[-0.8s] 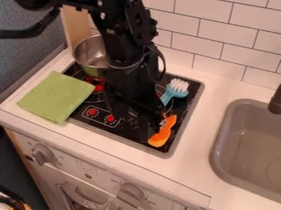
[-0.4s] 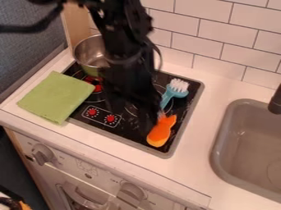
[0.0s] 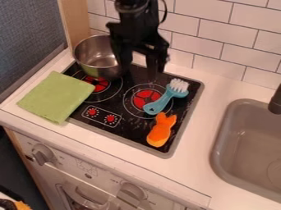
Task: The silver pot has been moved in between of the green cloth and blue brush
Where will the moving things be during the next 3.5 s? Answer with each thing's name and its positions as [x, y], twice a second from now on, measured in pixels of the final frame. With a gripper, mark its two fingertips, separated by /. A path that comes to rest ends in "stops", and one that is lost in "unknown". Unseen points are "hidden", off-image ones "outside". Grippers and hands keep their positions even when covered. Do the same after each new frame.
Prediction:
silver pot: [102, 57] [102, 57] [102, 57] [96, 52] [89, 47] [83, 41] [93, 65] [108, 97]
green cloth: [56, 97] [56, 97] [56, 97] [53, 100] [51, 103] [48, 106] stops
black robot gripper: [124, 72]/[152, 79] [109, 59]/[137, 67] [94, 57]/[122, 66] [95, 49]/[116, 57] [95, 42]/[109, 48] [95, 34]/[103, 39] [109, 63]/[115, 68] [126, 100]/[133, 106]

